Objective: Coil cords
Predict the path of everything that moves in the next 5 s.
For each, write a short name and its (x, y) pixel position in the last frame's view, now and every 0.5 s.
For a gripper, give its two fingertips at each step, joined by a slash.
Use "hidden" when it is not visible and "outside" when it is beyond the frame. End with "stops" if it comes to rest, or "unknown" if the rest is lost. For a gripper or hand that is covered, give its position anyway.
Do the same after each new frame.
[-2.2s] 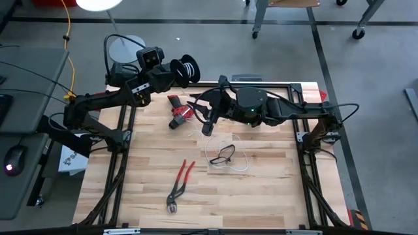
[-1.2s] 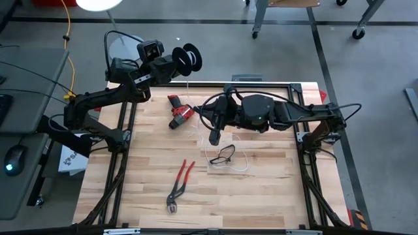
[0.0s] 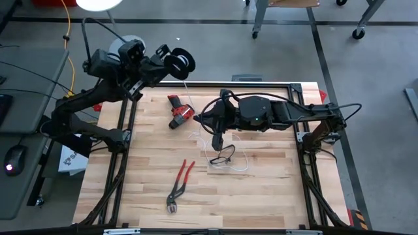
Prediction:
black spool: (180, 63) (190, 69) (190, 75) (183, 89) (189, 105) (199, 121) (207, 130) (210, 113) (204, 93) (194, 83) (182, 73)
white cord: (217, 141) (218, 141) (218, 143) (219, 145) (221, 146) (222, 148) (223, 149) (222, 147) (220, 144) (219, 143) (217, 142)
robot's left gripper: (172, 68)/(172, 68) (182, 71)/(182, 71) (183, 75)/(183, 75) (177, 92)/(177, 92) (175, 115)/(175, 115) (188, 137)/(188, 137) (200, 128)/(200, 128) (200, 111)/(200, 111) (193, 91)/(193, 91) (185, 80)/(185, 80) (174, 75)/(174, 75)
robot's right gripper: (194, 119)/(194, 119) (197, 127)/(197, 127) (201, 133)/(201, 133) (214, 132)/(214, 132) (217, 125)/(217, 125) (212, 116)/(212, 116) (210, 116)/(210, 116) (208, 116)/(208, 116) (197, 114)/(197, 114) (198, 117)/(198, 116) (192, 108)/(196, 98)

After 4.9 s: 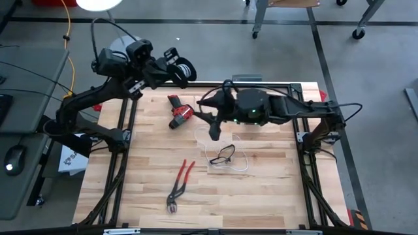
black spool: (182, 72) (183, 74) (183, 76) (183, 78) (185, 83) (195, 105) (204, 127) (208, 107) (196, 83) (185, 69) (187, 71)
robot's left gripper: (174, 75)/(174, 75) (174, 77)/(174, 77) (174, 76)/(174, 76) (172, 64)/(172, 64) (175, 85)/(175, 85) (186, 115)/(186, 115) (198, 123)/(198, 123) (199, 106)/(199, 106) (185, 79)/(185, 79) (175, 70)/(175, 70) (180, 71)/(180, 71)
robot's right gripper: (194, 111)/(197, 102) (184, 103)/(189, 93) (187, 99)/(189, 95) (198, 105)/(198, 105) (213, 116)/(213, 116) (216, 105)/(216, 105) (211, 100)/(211, 100) (200, 106)/(200, 106) (195, 107)/(195, 106) (195, 102)/(199, 93) (188, 106)/(191, 98)

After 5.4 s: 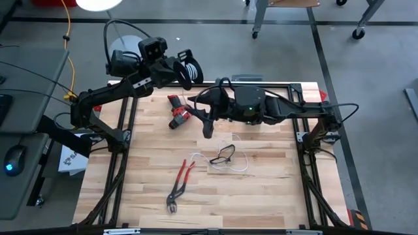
black spool: (188, 73) (189, 77) (191, 77) (191, 78) (190, 74) (189, 70) (191, 85) (198, 94) (205, 100) (213, 105) (200, 86)
white cord: (215, 146) (215, 147) (215, 147) (215, 147) (215, 146) (215, 145) (218, 148) (220, 149) (222, 149) (223, 149) (221, 146)
robot's left gripper: (179, 74)/(179, 74) (179, 78)/(179, 78) (181, 79)/(181, 79) (181, 80)/(181, 80) (182, 82)/(182, 82) (182, 77)/(182, 77) (185, 82)/(185, 82) (182, 112)/(182, 112) (200, 121)/(200, 121) (204, 101)/(204, 101) (184, 77)/(184, 77)
robot's right gripper: (185, 107)/(188, 99) (184, 107)/(186, 98) (183, 113)/(185, 104) (184, 110)/(185, 105) (183, 114)/(183, 109) (184, 118)/(184, 118) (203, 139)/(203, 139) (212, 122)/(212, 122) (208, 112)/(208, 112) (201, 113)/(201, 113) (195, 110)/(198, 99)

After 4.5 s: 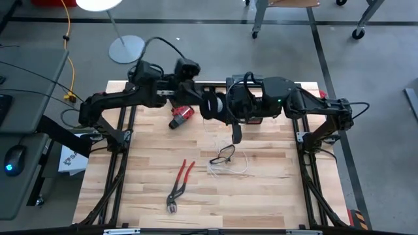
black spool: (213, 105) (200, 86) (193, 75) (193, 73) (193, 69) (192, 63) (195, 62) (196, 63) (194, 64) (193, 65) (191, 84)
white cord: (223, 149) (221, 146) (219, 143) (219, 143) (218, 141) (219, 139) (219, 139) (219, 140) (219, 140) (219, 140) (219, 144)
robot's left gripper: (204, 101)/(204, 101) (184, 77)/(184, 77) (183, 78)/(183, 78) (184, 75)/(184, 75) (184, 71)/(184, 71) (182, 61)/(182, 61) (185, 63)/(185, 63) (186, 63)/(186, 63) (187, 66)/(187, 66) (186, 65)/(186, 65) (186, 86)/(186, 86)
robot's right gripper: (201, 113)/(201, 113) (195, 110)/(198, 99) (189, 112)/(192, 101) (191, 115)/(193, 107) (192, 113)/(192, 113) (198, 117)/(198, 117) (201, 120)/(201, 120) (202, 123)/(202, 123) (202, 124)/(202, 124) (203, 125)/(203, 125) (204, 135)/(204, 135)

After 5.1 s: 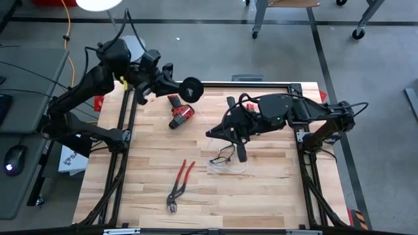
black spool: (191, 89) (187, 120) (198, 143) (205, 129) (204, 104) (191, 86) (193, 81) (194, 74) (196, 66) (195, 81) (192, 103)
white cord: (219, 146) (223, 151) (224, 153) (224, 152) (222, 147) (220, 140) (220, 139) (219, 137) (219, 135) (221, 137) (224, 141)
robot's left gripper: (184, 90)/(184, 90) (179, 119)/(179, 119) (191, 139)/(191, 139) (196, 126)/(196, 126) (194, 103)/(194, 103) (181, 86)/(181, 86) (183, 81)/(183, 81) (184, 78)/(184, 78) (183, 68)/(183, 68) (194, 73)/(194, 73) (184, 87)/(184, 87)
robot's right gripper: (207, 135)/(207, 135) (208, 127)/(208, 127) (207, 125)/(207, 125) (206, 123)/(206, 123) (201, 119)/(200, 116) (194, 114)/(195, 105) (190, 118)/(191, 109) (189, 118)/(190, 112) (194, 124)/(194, 124) (203, 132)/(203, 132) (212, 137)/(212, 137)

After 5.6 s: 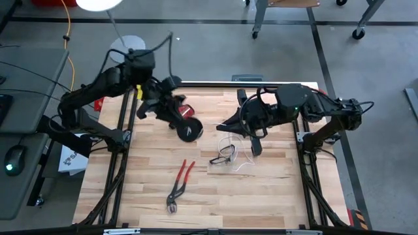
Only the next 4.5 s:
black spool: (189, 129) (206, 140) (208, 131) (200, 111) (191, 75) (185, 49) (183, 50) (183, 52) (182, 53) (180, 55)
white cord: (228, 145) (229, 145) (229, 142) (225, 137) (219, 130) (215, 123) (214, 125) (213, 127) stops
robot's left gripper: (183, 126)/(183, 126) (199, 136)/(199, 136) (203, 127)/(203, 127) (187, 114)/(187, 114) (169, 59)/(169, 59) (168, 49)/(168, 49) (175, 56)/(175, 56) (175, 57)/(175, 57) (175, 56)/(175, 56) (175, 62)/(175, 62)
robot's right gripper: (217, 128)/(217, 128) (213, 122)/(213, 122) (207, 119)/(207, 119) (205, 112)/(205, 112) (201, 94)/(201, 94) (205, 115)/(205, 115) (199, 115)/(199, 106) (199, 112)/(200, 102) (199, 112)/(201, 103) (202, 113)/(204, 104)

